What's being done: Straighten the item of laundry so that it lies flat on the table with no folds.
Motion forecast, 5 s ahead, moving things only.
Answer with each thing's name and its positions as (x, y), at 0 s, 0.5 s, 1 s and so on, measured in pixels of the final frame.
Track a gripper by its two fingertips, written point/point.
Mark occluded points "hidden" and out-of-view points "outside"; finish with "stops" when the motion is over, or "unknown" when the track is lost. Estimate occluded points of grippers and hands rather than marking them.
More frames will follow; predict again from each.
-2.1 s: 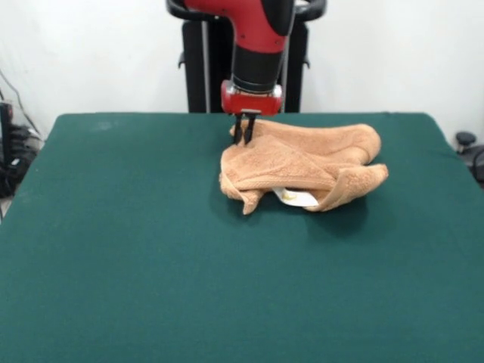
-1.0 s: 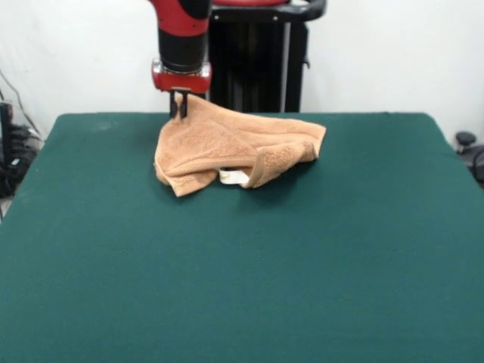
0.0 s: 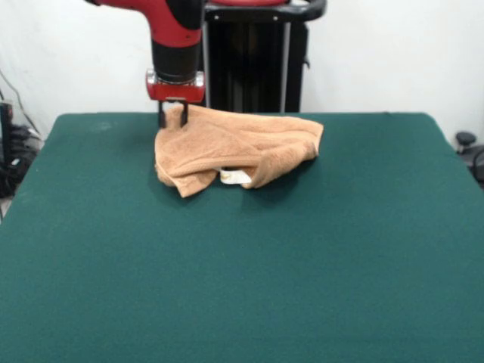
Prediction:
gripper: (181, 126)/(169, 125) (188, 122)/(167, 122) (199, 104)/(176, 102) (228, 105)/(204, 102) (270, 141)/(246, 138) (282, 159)/(259, 155) (283, 163)/(260, 158) (291, 156)/(267, 151) (313, 139)/(288, 134) (313, 142)/(288, 137) (307, 159)/(282, 153)

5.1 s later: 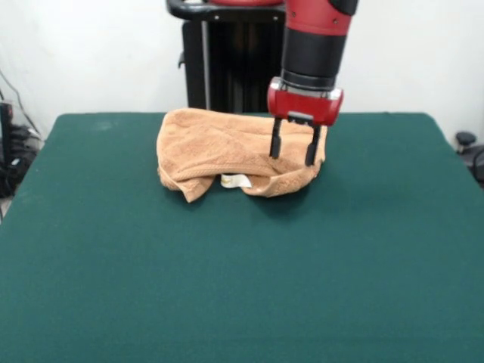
peach towel: (237, 152) (239, 154) (240, 154) (244, 155) (246, 155) (249, 155) (251, 156) (251, 156) (252, 155) (256, 150) (282, 158)
gripper: (305, 163)/(279, 157) (299, 175)/(274, 168) (305, 180)/(281, 174) (318, 185)/(294, 179) (326, 190)/(302, 184) (337, 194)/(313, 188) (342, 199)/(318, 192) (341, 202)/(318, 194) (319, 192)/(319, 192) (347, 153)/(347, 153) (380, 166)/(380, 166)

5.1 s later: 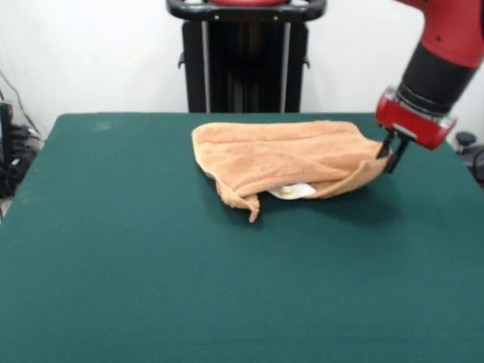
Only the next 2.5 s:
peach towel: (287, 160) (296, 169) (310, 181) (334, 192) (327, 180) (306, 180)
gripper: (382, 172)/(382, 172) (387, 192)/(387, 192) (395, 158)/(395, 158) (422, 119)/(422, 119) (374, 105)/(374, 105) (318, 124)/(318, 124)

